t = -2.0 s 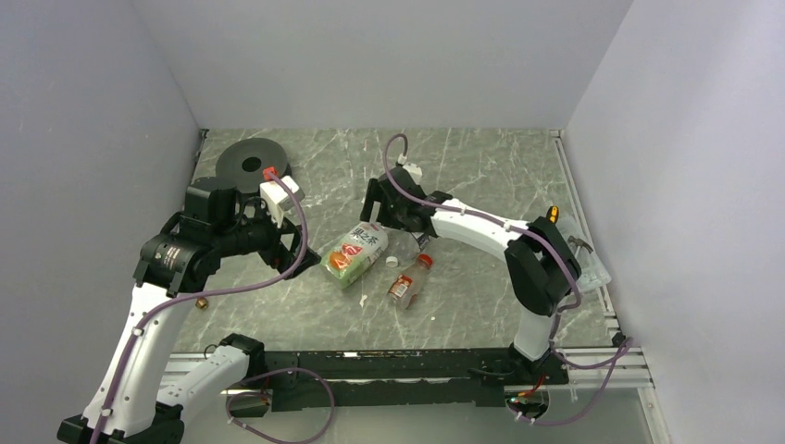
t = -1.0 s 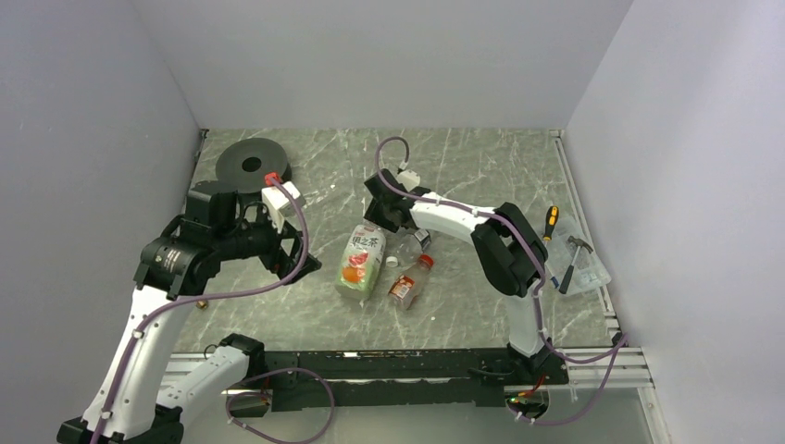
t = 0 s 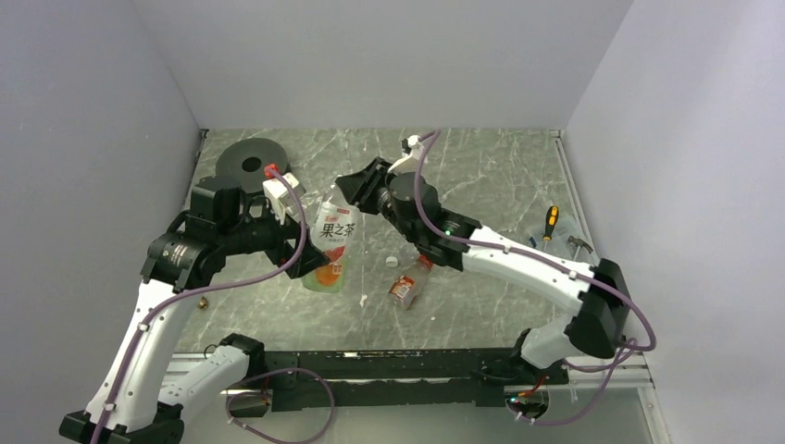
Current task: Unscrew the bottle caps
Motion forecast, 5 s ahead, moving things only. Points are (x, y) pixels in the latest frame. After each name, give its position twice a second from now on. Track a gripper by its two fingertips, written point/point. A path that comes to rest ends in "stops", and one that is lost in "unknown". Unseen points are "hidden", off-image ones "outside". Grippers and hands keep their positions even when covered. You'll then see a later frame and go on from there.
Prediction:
large clear tea bottle with fruit label: (330, 243) (325, 242) (317, 243) (310, 246) (304, 249) (301, 246) (299, 241) (305, 244) (312, 258) (307, 257) (298, 239)
blue and white bottle cap: (341, 183) (332, 175) (320, 171) (320, 183) (320, 195) (318, 197) (318, 193) (321, 192) (324, 203) (321, 207) (315, 194)
robot's left gripper: (307, 234)/(329, 259) (308, 238)/(329, 263) (314, 239)/(331, 263) (317, 242)/(327, 259) (306, 239)/(317, 264) (297, 234)/(309, 261) (300, 229)/(313, 255) (302, 230)/(315, 255) (323, 255)/(322, 286) (313, 245)/(319, 275) (298, 223)/(311, 251)
robot's right gripper: (340, 179)/(350, 182) (341, 172)/(350, 174) (314, 174)/(324, 174) (315, 175)/(324, 174) (309, 199)/(340, 189) (307, 198)/(335, 187) (302, 201)/(319, 193) (305, 194)/(317, 188) (306, 224)/(310, 208) (312, 211)/(337, 172) (288, 204)/(318, 177)

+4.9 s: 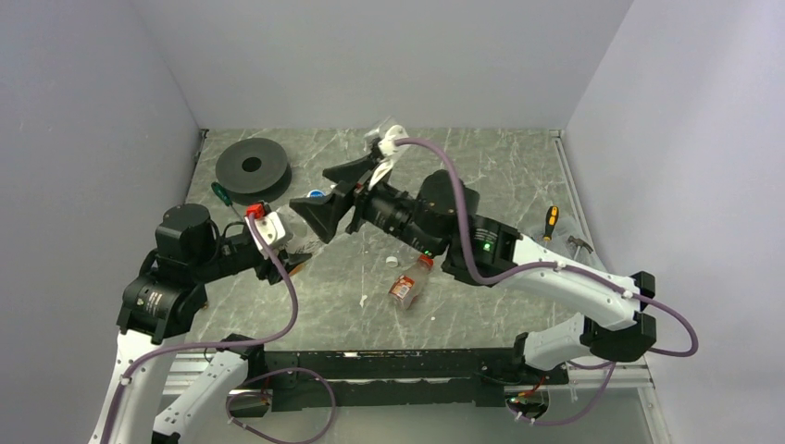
large clear tea bottle with fruit label: (298, 239) (297, 237) (306, 248) (313, 256) (304, 242) (298, 233) (306, 245) (316, 262) (310, 249) (302, 238) (295, 226)
robot's left gripper: (298, 226)/(311, 253) (296, 222)/(310, 250) (311, 234)/(319, 263) (323, 257)/(323, 287) (302, 229)/(314, 256) (296, 224)/(310, 250) (303, 228)/(315, 254) (328, 260)/(325, 289) (314, 240)/(322, 268) (293, 220)/(309, 244) (291, 217)/(307, 241)
robot's right gripper: (291, 201)/(322, 172) (296, 194)/(308, 184) (303, 198)/(311, 186) (311, 227)/(314, 193) (286, 186)/(324, 161) (296, 185)/(316, 175) (300, 185)/(311, 178) (306, 216)/(309, 201) (307, 197)/(336, 165) (298, 173)/(326, 159) (301, 181)/(315, 174)

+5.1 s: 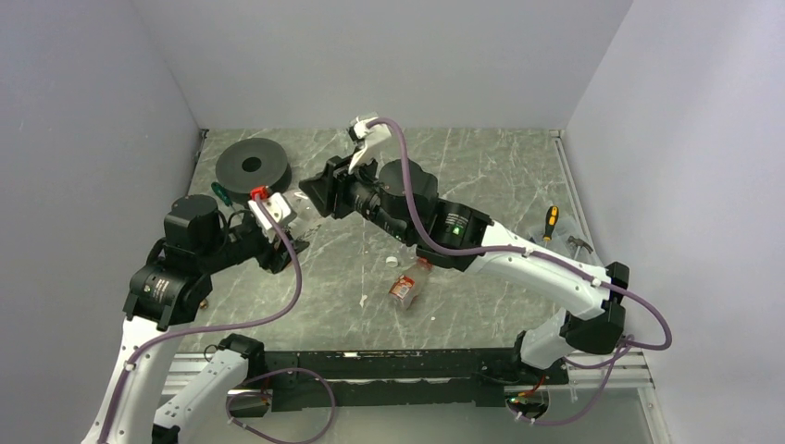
large clear tea bottle with fruit label: (293, 223) (302, 241) (311, 261) (303, 240) (300, 233) (300, 231) (309, 240) (313, 255) (314, 261) stops
blue and white bottle cap: hidden hidden (330, 215) hidden hidden hidden hidden (347, 199) hidden hidden hidden
robot's left gripper: (292, 218)/(308, 242) (317, 249)/(321, 279) (322, 262)/(322, 292) (304, 230)/(316, 257) (298, 226)/(312, 251) (298, 223)/(312, 249) (312, 232)/(323, 257) (327, 250)/(326, 279) (324, 249)/(325, 278) (315, 253)/(319, 285) (313, 253)/(318, 285)
robot's right gripper: (302, 181)/(316, 175) (303, 220)/(306, 205) (311, 235)/(316, 189) (292, 184)/(324, 163) (304, 183)/(320, 175) (310, 183)/(322, 178) (312, 180)/(323, 172) (331, 199)/(330, 183) (345, 187)/(347, 174) (339, 245)/(346, 239) (349, 273)/(357, 268)

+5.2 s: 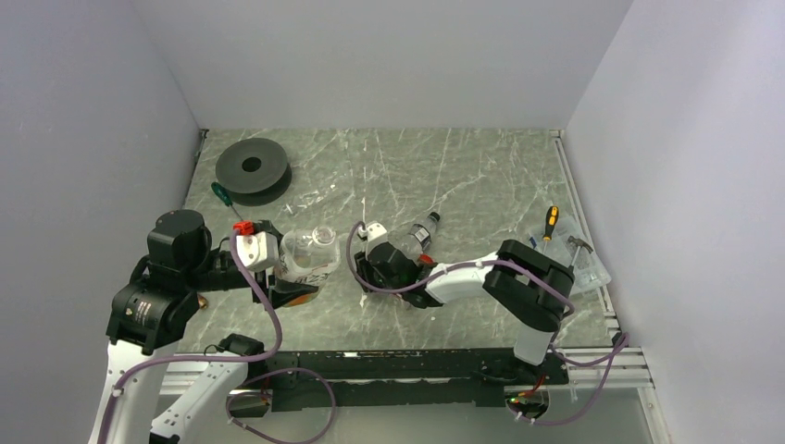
large clear tea bottle with fruit label: (308, 261) (308, 261) (308, 262) (310, 267) (312, 270) (334, 242) (352, 220) (359, 212) (365, 204) stops
robot's left gripper: (313, 254)/(318, 286) (313, 254)/(318, 286) (314, 252)/(319, 284) (318, 259)/(321, 289) (319, 264)/(321, 295) (305, 244)/(320, 280) (273, 248)/(301, 271) (268, 248)/(297, 272) (267, 245)/(296, 269) (265, 236)/(295, 260) (263, 247)/(291, 273)
robot's right gripper: (356, 276)/(364, 272) (347, 265)/(370, 251) (372, 243)/(390, 207) (339, 255)/(344, 213) (315, 240)/(315, 228) (325, 214)/(333, 203) (357, 179)/(367, 173) (349, 162)/(360, 157) (344, 171)/(372, 161) (367, 161)/(404, 154) (410, 224)/(445, 228)

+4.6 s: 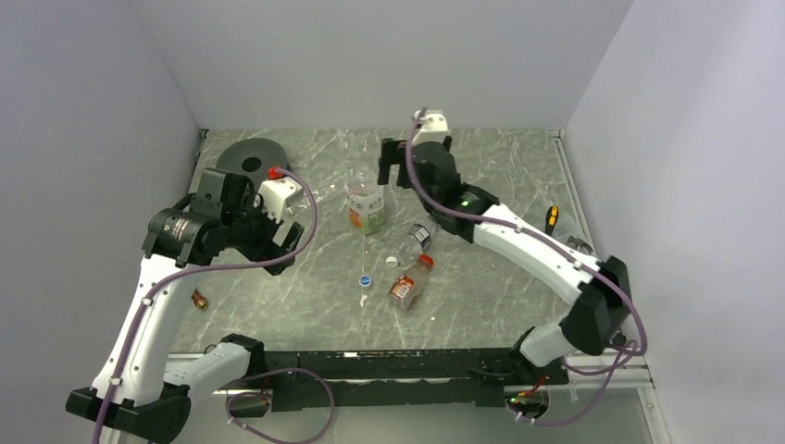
small clear bottle with black cap: (418, 238) (421, 237) (424, 236) (420, 234) (375, 225) (330, 216) (305, 216) (298, 225) (299, 233) stops
robot's left gripper: (263, 236)/(293, 261) (264, 248)/(291, 274) (270, 255)/(295, 283) (271, 254)/(295, 284) (295, 230)/(315, 265) (313, 232)/(328, 262) (313, 242)/(321, 263) (306, 242)/(316, 271) (305, 243)/(314, 274) (306, 243)/(315, 274) (305, 230)/(321, 272)
robot's right gripper: (381, 161)/(420, 159) (411, 229)/(446, 233) (416, 222)/(446, 231) (425, 224)/(441, 230) (372, 215)/(393, 214) (307, 216)/(331, 208) (281, 214)/(307, 204) (324, 186)/(351, 168) (285, 204)/(307, 185) (289, 198)/(302, 187) (292, 200)/(301, 193)

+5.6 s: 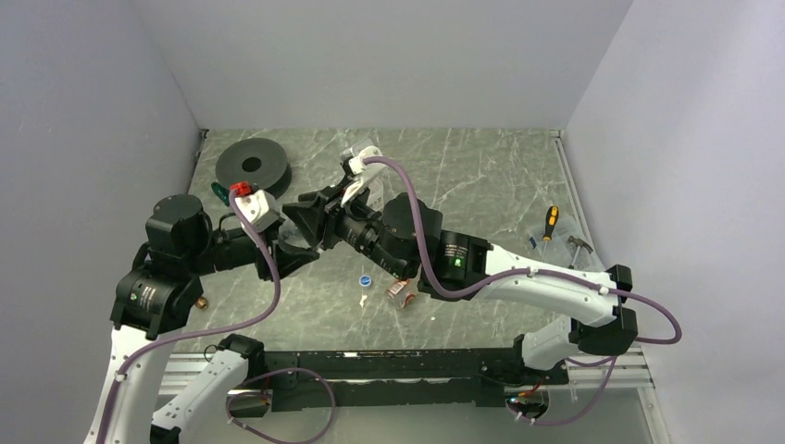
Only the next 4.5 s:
small clear bottle with black cap: (293, 229) (300, 249) (302, 253) (284, 220) (282, 214) (285, 214) (287, 215) (295, 237) (299, 247) (285, 224)
robot's left gripper: (311, 234)/(319, 252) (321, 249)/(322, 274) (321, 258)/(319, 284) (301, 223)/(313, 244) (293, 215)/(307, 236) (293, 215)/(307, 236) (295, 216)/(309, 235) (316, 251)/(320, 277) (315, 246)/(320, 271) (296, 222)/(309, 242)
robot's right gripper: (284, 206)/(297, 197) (287, 222)/(293, 209) (287, 247)/(297, 196) (274, 183)/(315, 156) (283, 188)/(305, 177) (282, 190)/(302, 180) (284, 188)/(297, 182) (294, 232)/(299, 218) (296, 228)/(323, 191) (282, 187)/(316, 172)

